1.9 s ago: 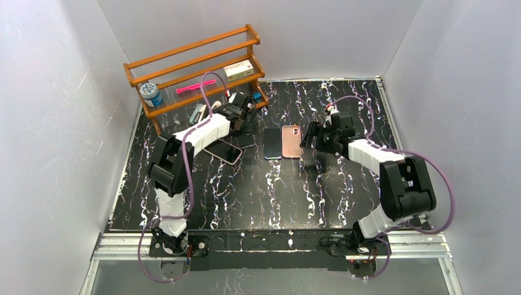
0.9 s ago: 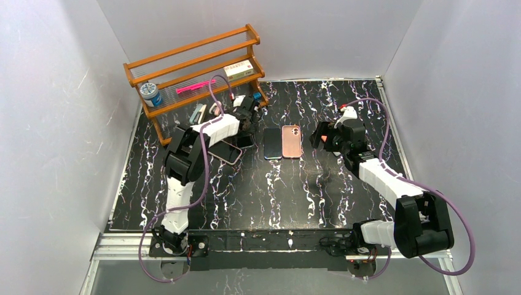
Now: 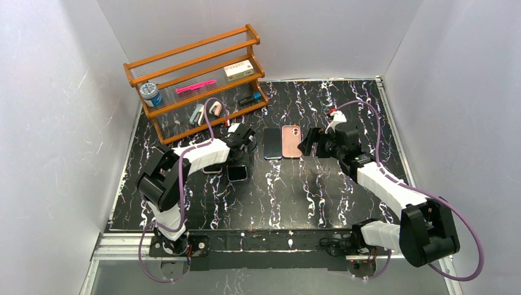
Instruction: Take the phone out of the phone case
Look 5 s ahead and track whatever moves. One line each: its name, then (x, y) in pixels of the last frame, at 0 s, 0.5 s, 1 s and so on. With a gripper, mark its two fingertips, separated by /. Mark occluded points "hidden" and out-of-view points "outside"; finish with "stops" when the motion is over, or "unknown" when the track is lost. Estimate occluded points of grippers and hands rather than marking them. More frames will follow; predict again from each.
dark smartphone: (237, 165) (237, 165) (241, 170) (245, 174) (247, 170) (256, 161) (269, 152) (268, 154) (267, 154) (261, 144) (256, 140)
clear phone case with white ring: (237, 165) (237, 165) (241, 170) (245, 174) (247, 170) (256, 161) (269, 152) (268, 154) (267, 154) (261, 144) (256, 140)
left gripper: (228, 161)/(248, 160) (228, 162)/(249, 161) (232, 167)/(252, 166) (236, 173)/(255, 169) (240, 172)/(256, 166) (250, 163)/(257, 160) (265, 152)/(262, 156) (270, 152)/(266, 156) (269, 149)/(265, 154) (261, 139)/(256, 144) (255, 135)/(250, 141)
right gripper: (309, 130)/(299, 149) (292, 140)/(281, 159) (276, 150)/(264, 169) (266, 159)/(255, 179) (261, 165)/(254, 180) (265, 165)/(260, 173) (275, 162)/(271, 167) (276, 164)/(273, 169) (275, 165)/(271, 169) (270, 165)/(265, 170) (265, 163)/(260, 169)

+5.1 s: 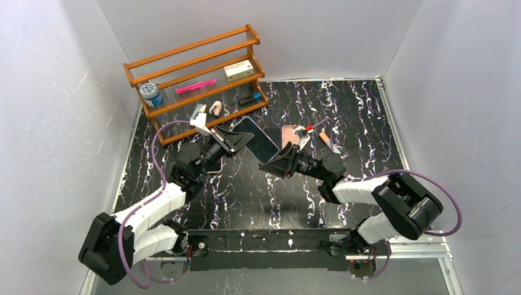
dark smartphone: (256, 139) (255, 137) (255, 137) (254, 138) (254, 142) (254, 149) (254, 152) (254, 153) (252, 150) (253, 153) (253, 154)
clear phone case with white ring: (256, 139) (255, 137) (255, 137) (254, 138) (254, 142) (254, 149) (254, 152) (254, 153) (252, 150) (253, 153) (253, 154)
left gripper: (254, 135)/(249, 141) (253, 132)/(248, 138) (252, 132)/(248, 139) (252, 134)/(248, 140) (253, 139)/(249, 144) (255, 146)/(251, 150) (256, 150)/(251, 153) (256, 150)/(251, 153) (254, 146)/(250, 149) (257, 149)/(252, 152) (257, 150)/(252, 153)
right gripper: (265, 162)/(259, 168) (264, 161)/(258, 166) (265, 160)/(259, 166) (266, 160)/(260, 166) (269, 159)/(264, 172) (270, 160)/(266, 177) (270, 163)/(266, 177) (270, 165)/(266, 177) (266, 162)/(263, 174) (268, 154)/(267, 164) (267, 163)/(267, 176)

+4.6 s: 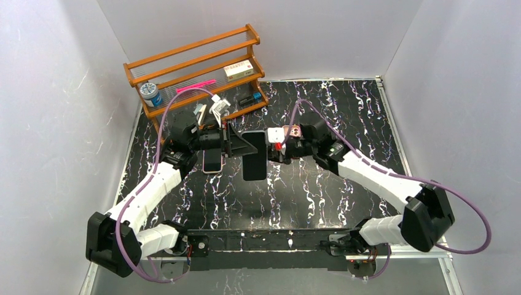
dark smartphone: (254, 155) (253, 154) (253, 153) (253, 154) (252, 156) (253, 154) (255, 153) (256, 152) (257, 149) (260, 145) (263, 141)
clear phone case with white ring: (254, 155) (253, 154) (253, 153) (253, 154) (252, 156) (253, 154) (255, 153) (256, 152) (257, 149) (260, 145) (264, 141)
left gripper: (258, 151)/(252, 153) (256, 150)/(252, 153) (256, 149)/(252, 152) (256, 150)/(251, 153) (255, 151)/(250, 154) (257, 148)/(252, 152) (259, 147)/(253, 151) (260, 146)/(254, 150) (261, 141)/(256, 146) (263, 138)/(258, 143) (269, 138)/(262, 144)
right gripper: (269, 152)/(269, 161) (267, 164)/(266, 178) (267, 165)/(263, 181) (267, 167)/(262, 179) (266, 166)/(263, 178) (267, 159)/(266, 170) (269, 162)/(267, 175) (270, 162)/(269, 177) (273, 158)/(270, 174) (273, 155)/(273, 169) (274, 153)/(272, 164)

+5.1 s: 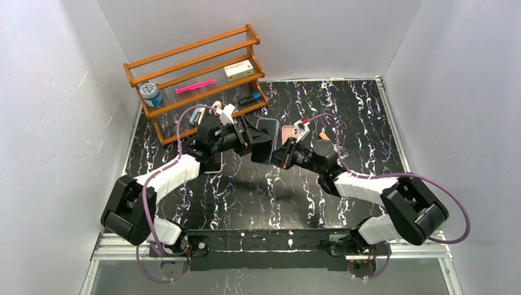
dark smartphone: (265, 140) (268, 147) (267, 160) (262, 159) (262, 159) (264, 158) (267, 156) (266, 159) (258, 171) (259, 168) (262, 174)
clear phone case with white ring: (265, 140) (269, 147) (272, 159) (274, 160) (275, 160) (276, 159) (279, 157) (280, 155) (288, 150) (294, 166) (294, 178)
left gripper: (270, 139)/(263, 144) (265, 134)/(264, 161) (263, 151)/(265, 175) (257, 144)/(270, 168) (258, 144)/(270, 168) (261, 145)/(271, 168) (264, 149)/(272, 166) (261, 157)/(270, 169) (254, 165)/(265, 175) (251, 166)/(265, 174) (254, 170)/(270, 179)
right gripper: (274, 152)/(272, 162) (277, 156)/(274, 165) (278, 157)/(275, 167) (281, 158)/(279, 169) (283, 157)/(280, 169) (283, 158)/(281, 169) (284, 159)/(282, 169) (286, 161)/(283, 170) (290, 158)/(287, 167) (296, 171)/(290, 179) (300, 172)/(292, 187)

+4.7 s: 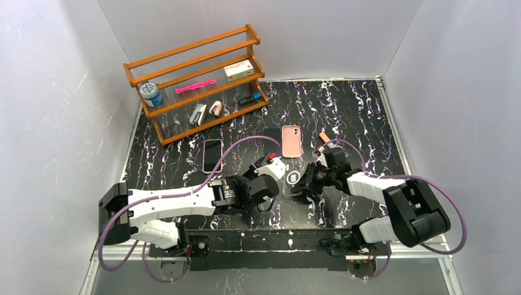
dark smartphone: (260, 170) (264, 178) (265, 184) (269, 184) (272, 184) (272, 183) (272, 181) (272, 180) stops
left gripper: (252, 168)/(267, 176) (256, 171)/(272, 181) (258, 183)/(275, 189) (260, 193)/(279, 195) (260, 185)/(281, 191) (258, 176)/(282, 188) (257, 170)/(284, 189) (258, 168)/(286, 186) (259, 167)/(286, 182) (260, 169)/(282, 176) (260, 172)/(276, 172)
right gripper: (299, 179)/(292, 189) (301, 165)/(292, 184) (305, 156)/(301, 181) (309, 155)/(301, 180) (310, 154)/(300, 178) (310, 154)/(299, 178) (310, 155)/(299, 178) (310, 159)/(301, 180) (311, 165)/(305, 185) (308, 163)/(305, 184) (305, 158)/(300, 179)

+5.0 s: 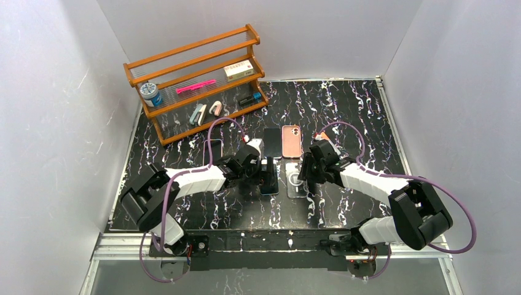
black-screen phone in pink case: (212, 156) (212, 156) (212, 156) (212, 156) (212, 156) (212, 156) (219, 158) (231, 163) (238, 161) (246, 158) (256, 153)
left gripper: (260, 172)/(275, 172) (265, 170)/(280, 170) (262, 159)/(270, 167) (232, 148)/(244, 155) (203, 147)/(225, 146) (203, 150)/(226, 149) (208, 154)/(230, 153) (221, 160)/(240, 155) (228, 162)/(243, 153) (235, 160)/(247, 150) (243, 150)/(248, 144)
right gripper: (305, 158)/(300, 178) (305, 156)/(298, 176) (306, 150)/(297, 170) (313, 147)/(301, 166) (318, 149)/(306, 166) (315, 151)/(303, 168) (307, 153)/(295, 171) (288, 153)/(278, 173) (266, 153)/(260, 173) (255, 153)/(251, 170) (266, 155)/(260, 166)

